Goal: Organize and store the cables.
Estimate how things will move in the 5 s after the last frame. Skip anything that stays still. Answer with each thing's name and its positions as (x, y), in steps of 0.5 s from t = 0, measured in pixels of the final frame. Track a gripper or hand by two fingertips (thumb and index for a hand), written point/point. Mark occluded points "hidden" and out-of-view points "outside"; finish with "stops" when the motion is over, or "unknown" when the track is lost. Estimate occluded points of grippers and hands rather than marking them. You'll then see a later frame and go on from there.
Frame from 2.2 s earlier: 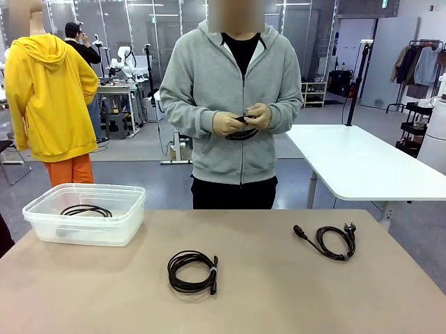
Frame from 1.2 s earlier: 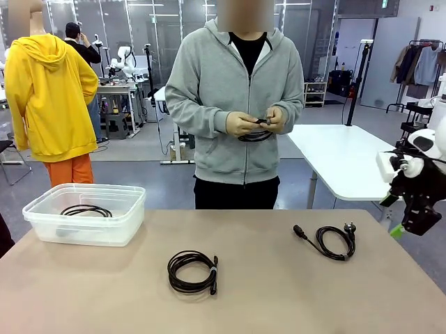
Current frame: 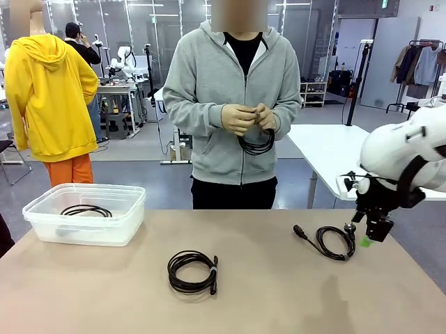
black power cord: (332, 241) (332, 241) (332, 241) (332, 241) (332, 241) (333, 239) (336, 233) (328, 226) (315, 218) (301, 211) (279, 214)
right gripper: (364, 246)/(354, 221) (356, 254)/(346, 232) (352, 261)/(342, 238) (350, 265)/(339, 242) (348, 265)/(340, 246) (345, 260)/(342, 250) (344, 252)/(342, 244) (336, 242)/(335, 235) (323, 232)/(322, 225) (311, 221)/(309, 215) (290, 224)/(289, 218)
hand on the left: (256, 109)/(256, 115) (252, 122)/(251, 126) (257, 123)/(256, 127) (257, 127)/(256, 131) (256, 128)/(254, 132) (246, 123)/(246, 132) (250, 121)/(250, 127) (254, 121)/(253, 125) (254, 120)/(252, 125) (255, 119)/(252, 125) (260, 120)/(260, 125)
hand on the right: (258, 109)/(256, 117) (263, 119)/(262, 126) (265, 122)/(264, 128) (262, 125)/(261, 132) (260, 126)/(257, 132) (264, 128)/(262, 134) (268, 127)/(266, 133) (267, 124)/(266, 131) (265, 120)/(263, 127) (262, 117)/(260, 123) (267, 123)/(267, 130)

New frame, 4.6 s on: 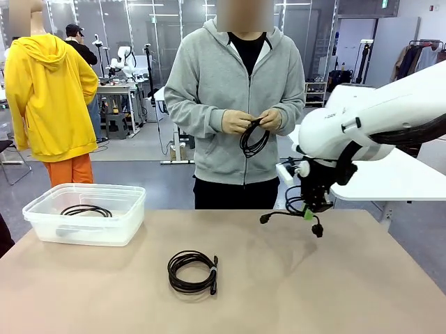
black power cord: (298, 209) (275, 216) (264, 230) (254, 244) (246, 256) stops
coiled black cable: (255, 138) (259, 141) (257, 139) (254, 138) (251, 137) (251, 135) (252, 132) (251, 135) (250, 135) (249, 133) (248, 131)
right gripper: (308, 219)/(307, 213) (286, 225)/(284, 219) (274, 243)/(272, 237) (261, 261)/(260, 254) (252, 276)/(250, 268) (253, 280)/(247, 265) (259, 270)/(250, 246) (279, 252)/(273, 228) (318, 240)/(314, 216) (366, 233)/(363, 208) (415, 225)/(412, 200)
hand on the left: (255, 119)/(252, 125) (261, 120)/(262, 125) (260, 120)/(262, 126) (259, 119)/(263, 126) (258, 119)/(262, 126) (256, 117)/(261, 124) (256, 113)/(260, 120) (255, 115)/(257, 121) (255, 115)/(256, 121) stops
hand on the right: (261, 116)/(260, 122) (268, 125)/(268, 132) (267, 125)/(266, 131) (266, 124)/(264, 130) (265, 123)/(262, 128) (263, 121)/(260, 126) (261, 117)/(259, 123) (259, 116)/(257, 122) stops

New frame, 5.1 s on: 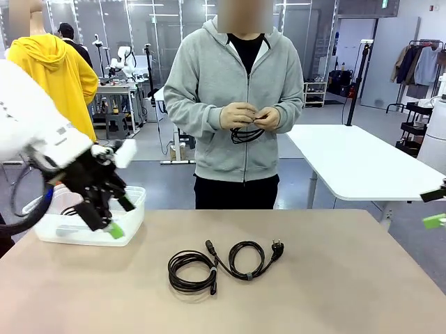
coiled black cable: (248, 130) (250, 133) (253, 136) (253, 135) (250, 135) (249, 141) (265, 163) (306, 198) (331, 224) (334, 237) (336, 250)
left gripper: (120, 237)/(132, 209) (159, 253)/(168, 222) (161, 253)/(170, 222) (179, 260)/(185, 228) (214, 268)/(215, 237) (234, 268)/(233, 237) (245, 276)/(242, 245) (252, 285)/(248, 254) (255, 290)/(251, 261) (253, 288)/(251, 267) (252, 286)/(250, 273)
hand on the left: (256, 111)/(255, 117) (254, 113)/(255, 119) (253, 115)/(254, 121) (255, 116)/(254, 122) (253, 121)/(254, 127) (248, 132)/(248, 139) (232, 152)/(229, 160) (205, 171)/(201, 179) (189, 184)/(185, 192) (191, 188)/(188, 196) (193, 192)/(190, 200)
hand on the right: (256, 115)/(254, 121) (257, 114)/(254, 121) (256, 112)/(255, 117) (257, 112)/(256, 117) (256, 118)/(256, 123) (255, 132)/(254, 139) (270, 157)/(270, 165) (305, 187)/(308, 192) (320, 201)/(325, 206) (307, 194)/(311, 198) (293, 186)/(296, 191)

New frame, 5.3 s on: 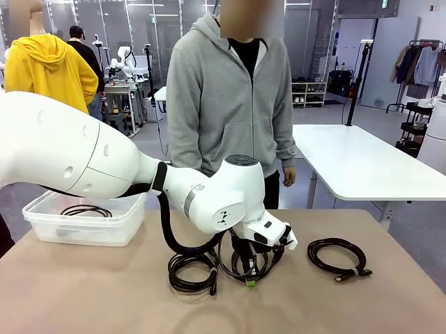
black power cord: (248, 262) (249, 251) (250, 239) (245, 226) (239, 213) (212, 190) (171, 162) (125, 161) (92, 164) (83, 175) (83, 193)
left gripper: (251, 285)/(250, 276) (250, 269)/(250, 261) (249, 253)/(249, 247) (241, 238)/(241, 232) (231, 222)/(232, 217) (200, 200)/(201, 195) (155, 173)/(157, 168) (109, 170)/(112, 166) (77, 173)/(80, 169) (70, 183)/(74, 179) (72, 201)/(76, 197)
hand on the left: (194, 195)/(192, 202) (198, 201)/(195, 208) (202, 206)/(199, 213) (207, 203)/(205, 209) (213, 197)/(211, 203) (202, 195)/(201, 201) (180, 198)/(178, 203) (177, 198)/(175, 204) (181, 198)/(178, 205) (184, 199)/(181, 205) (187, 200)/(184, 206)
hand on the right: (285, 181)/(287, 186) (287, 185)/(290, 190) (289, 189)/(292, 194) (291, 194)/(295, 200) (294, 201)/(297, 207) (281, 203)/(283, 209) (256, 203)/(259, 209) stops

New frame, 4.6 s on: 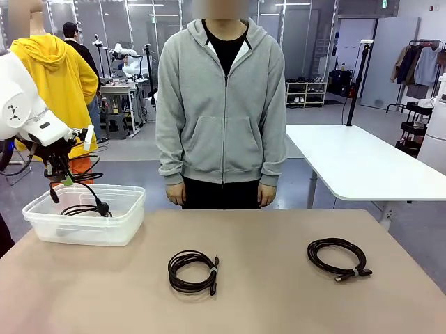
black power cord: (81, 177) (84, 197) (82, 205) (84, 213) stops
left gripper: (68, 185)/(72, 181) (73, 205)/(77, 200) (71, 216)/(75, 209) (71, 215)/(77, 205) (70, 211)/(77, 198) (69, 209)/(76, 195) (70, 209)/(77, 195) (70, 209)/(77, 195) (70, 209)/(77, 195) (70, 205)/(76, 191) (66, 200)/(69, 184)

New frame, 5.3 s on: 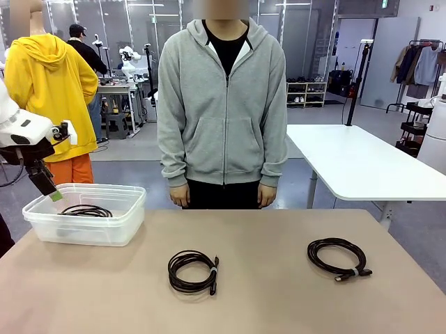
left gripper: (59, 200)/(59, 183) (79, 207)/(74, 191) (97, 213)/(88, 191) (100, 212)/(91, 189) (108, 211)/(99, 186) (148, 219)/(139, 196) (191, 232)/(183, 212) (205, 245)/(198, 224) (214, 252)/(207, 232) stops

